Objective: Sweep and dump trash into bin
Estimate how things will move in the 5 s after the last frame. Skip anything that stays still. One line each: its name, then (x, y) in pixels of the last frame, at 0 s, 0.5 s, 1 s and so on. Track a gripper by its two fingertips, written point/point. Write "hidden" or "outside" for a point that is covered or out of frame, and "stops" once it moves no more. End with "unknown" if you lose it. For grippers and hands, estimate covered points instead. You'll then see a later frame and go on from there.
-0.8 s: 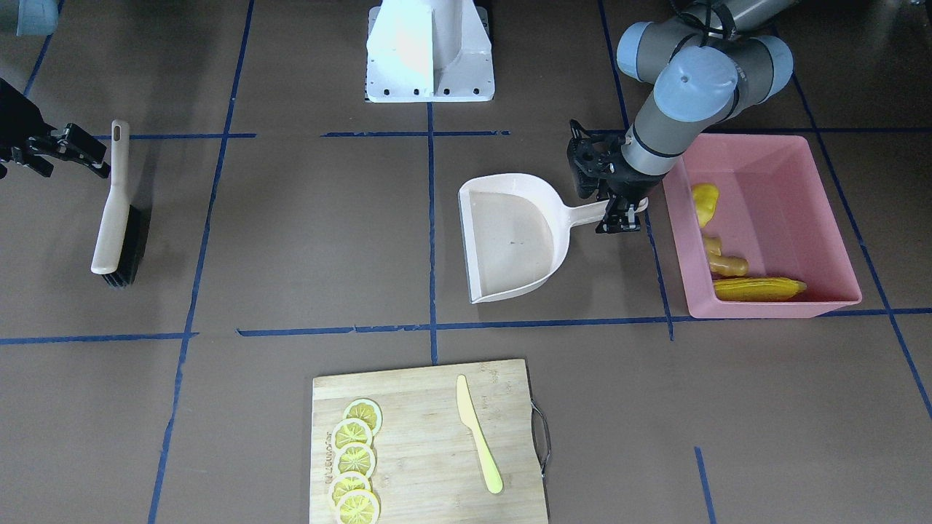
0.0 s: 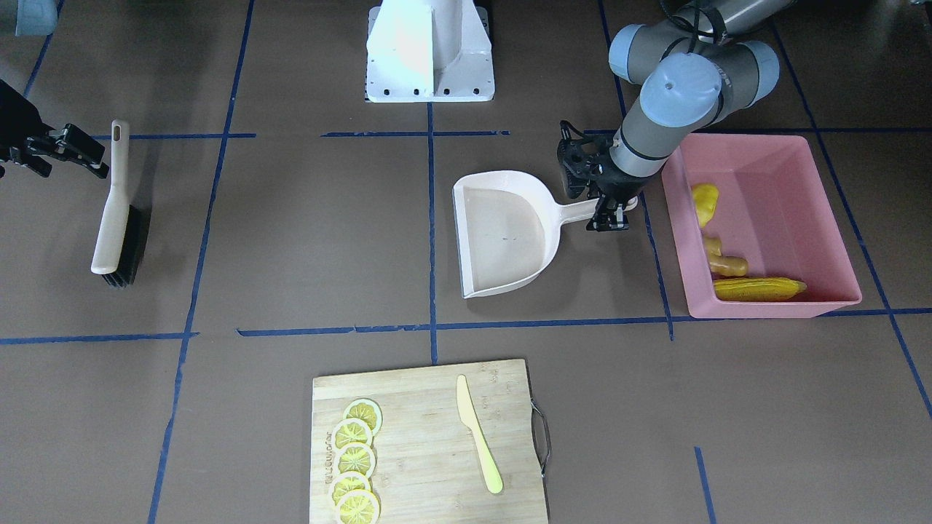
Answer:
robot's left gripper: (591, 227)/(587, 211) (580, 220)/(577, 205) (585, 233)/(579, 205) (584, 229)/(573, 186) (613, 215)/(585, 173) (727, 224)/(675, 189) (851, 235)/(790, 212) outside/(911, 227) outside outside outside
robot's right gripper: (109, 176)/(57, 174) (110, 175)/(57, 174) (110, 175)/(57, 174) (107, 176)/(55, 174) (103, 179)/(50, 177) (105, 183)/(52, 182) (100, 185)/(47, 184) (71, 192)/(17, 190) (27, 203)/outside outside outside

